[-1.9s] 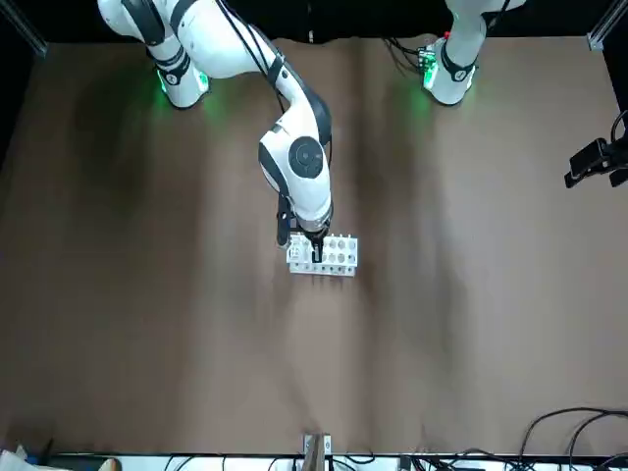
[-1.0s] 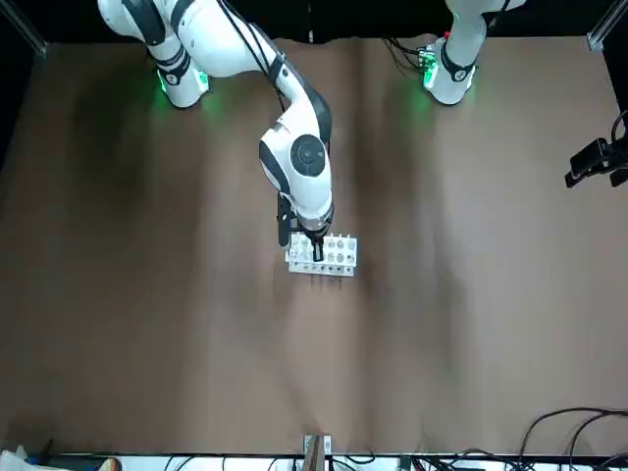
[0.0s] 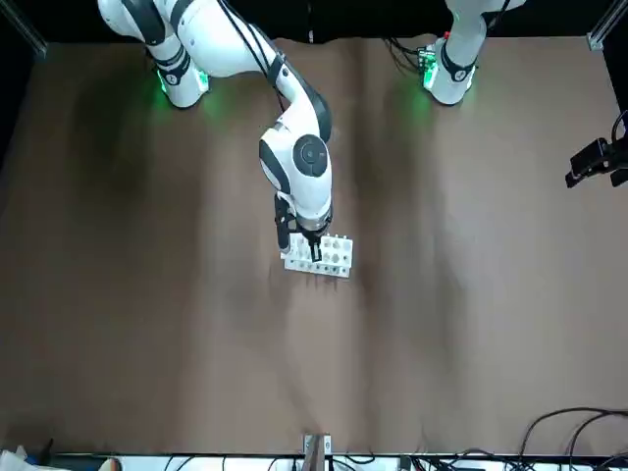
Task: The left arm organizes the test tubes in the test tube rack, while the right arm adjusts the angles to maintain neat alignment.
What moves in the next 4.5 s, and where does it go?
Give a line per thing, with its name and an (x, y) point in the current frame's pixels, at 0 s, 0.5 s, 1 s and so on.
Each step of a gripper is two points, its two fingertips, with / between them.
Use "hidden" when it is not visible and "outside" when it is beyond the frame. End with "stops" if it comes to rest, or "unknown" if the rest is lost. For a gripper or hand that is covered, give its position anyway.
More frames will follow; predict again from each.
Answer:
left gripper: (315, 261)/(319, 259) (315, 260)/(319, 258) (315, 261)/(319, 259) (316, 262)/(320, 260) (317, 262)/(321, 260) (314, 263)/(318, 260) (283, 263)/(288, 258) (214, 258)/(219, 252) (145, 247)/(148, 239) (104, 230)/(105, 222)
right gripper: (569, 186)/(567, 179) (569, 186)/(567, 179) (570, 186)/(568, 179) (571, 186)/(569, 179) (572, 186)/(570, 179) (573, 186)/(571, 179) (571, 187)/(569, 179) (558, 188)/(556, 180) stops

